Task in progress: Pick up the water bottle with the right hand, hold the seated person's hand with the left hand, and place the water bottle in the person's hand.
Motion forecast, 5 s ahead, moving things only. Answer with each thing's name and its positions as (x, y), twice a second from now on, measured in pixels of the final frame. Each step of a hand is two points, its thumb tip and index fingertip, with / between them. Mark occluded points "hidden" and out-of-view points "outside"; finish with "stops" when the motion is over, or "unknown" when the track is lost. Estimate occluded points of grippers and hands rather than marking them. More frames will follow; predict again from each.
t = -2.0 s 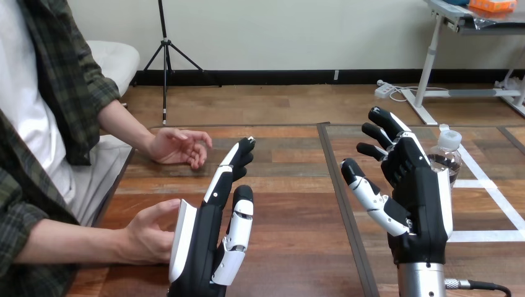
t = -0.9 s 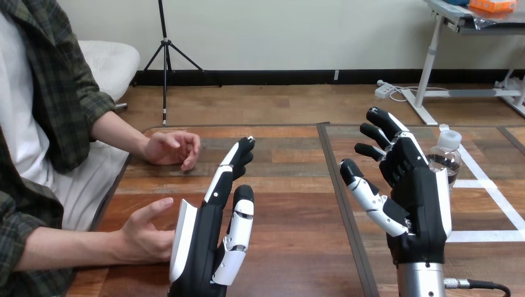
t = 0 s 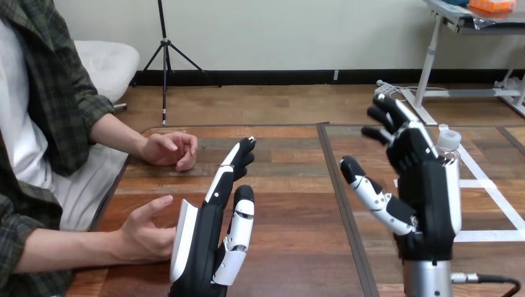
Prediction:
right robot hand: (346, 160)/(377, 98) (355, 148)/(392, 75) (387, 134)/(439, 62) (407, 127)/(479, 59) (418, 125)/(497, 61) (429, 124)/(515, 63) (429, 127)/(517, 70) (427, 129)/(510, 77) (421, 129)/(497, 81) (414, 130)/(487, 86) (416, 130)/(488, 86)
person's left hand: (176, 149)/(194, 152) (176, 149)/(195, 152) (176, 148)/(195, 152) (176, 148)/(194, 152) (176, 147)/(194, 151) (177, 145)/(194, 151) (178, 144)/(194, 151) (178, 146)/(199, 153) (178, 146)/(208, 153) (177, 148)/(213, 153) (176, 150)/(213, 155)

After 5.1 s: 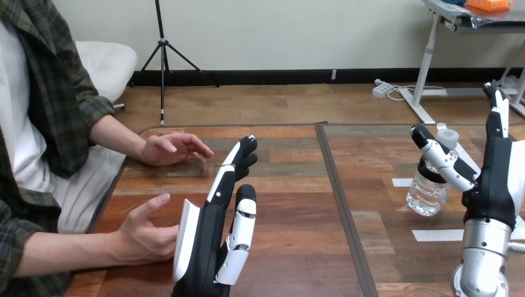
right robot hand: (417, 130)/(488, 86) (413, 134)/(484, 92) (409, 138)/(475, 99) (406, 143)/(466, 106) (403, 145)/(461, 109) (400, 146)/(458, 111) (397, 147)/(455, 113) (392, 151)/(452, 114) (393, 158)/(454, 121) (394, 160)/(456, 124) (395, 163)/(457, 126)

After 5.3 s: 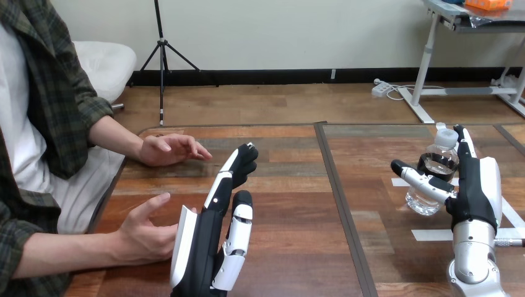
clear water bottle: (434, 176) (422, 176) (411, 178) stops
right robot hand: (395, 165)/(458, 128) (397, 168)/(458, 129) (397, 172)/(455, 132) (397, 173)/(452, 134) (397, 173)/(450, 136) (397, 174)/(447, 138) (396, 175)/(446, 138) (392, 175)/(443, 137) (388, 175)/(440, 136) (386, 168)/(435, 134) (380, 162)/(431, 128)

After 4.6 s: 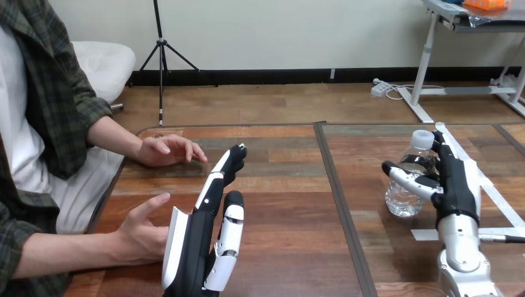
clear water bottle: (412, 176) (409, 175) (406, 174) (404, 174) (402, 173) (401, 173) (400, 173) (400, 173) (399, 174) stops
right robot hand: (386, 166)/(434, 134) (379, 161)/(430, 126) (377, 166)/(428, 133) (375, 171)/(426, 139) (373, 176)/(424, 145) (372, 178)/(421, 150) (372, 180)/(419, 154) (376, 180)/(417, 157) (378, 180)/(415, 158) (377, 179)/(412, 162) (377, 177)/(411, 162)

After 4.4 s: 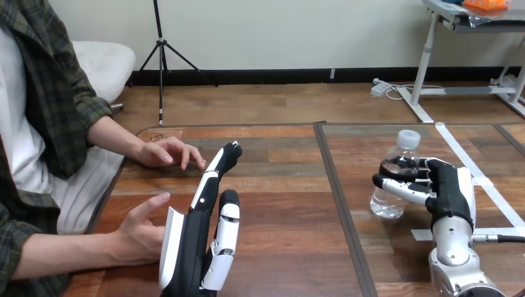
clear water bottle: (396, 176) (397, 176) (397, 177) (397, 177) (396, 177) (395, 175) (393, 168) (390, 161) (386, 156) (382, 151) (376, 147)
left robot hand: (229, 193)/(238, 144) (229, 193)/(238, 145) (230, 193)/(239, 145) (230, 193)/(239, 145) (230, 193)/(239, 146) (230, 194)/(239, 146) (230, 194)/(239, 146) (230, 194)/(239, 147) (230, 195)/(240, 147) (230, 195)/(240, 148) (239, 201)/(241, 150)
right robot hand: (377, 179)/(413, 162) (377, 177)/(411, 162) (377, 176)/(410, 162) (376, 176)/(409, 162) (375, 176)/(408, 162) (374, 174)/(407, 160) (371, 168)/(406, 151) (368, 162)/(404, 143) (364, 158)/(401, 137) (361, 154)/(398, 131) (354, 152)/(392, 126)

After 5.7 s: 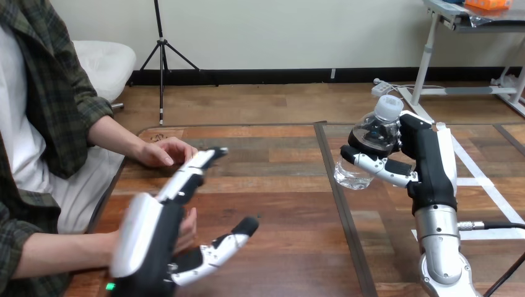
clear water bottle: (367, 144) (365, 150) (355, 157) (349, 161) stops
left robot hand: (254, 221)/(226, 151) (211, 236)/(184, 155) (171, 253)/(155, 168) (149, 269)/(138, 188) (134, 286)/(123, 211) (133, 288)/(126, 213) (134, 288)/(130, 214) (136, 283)/(133, 210) (136, 277)/(133, 209) (135, 272)/(131, 211) (134, 267)/(130, 212)
right robot hand: (345, 151)/(385, 122) (341, 158)/(380, 127) (332, 167)/(371, 132) (326, 170)/(365, 135) stops

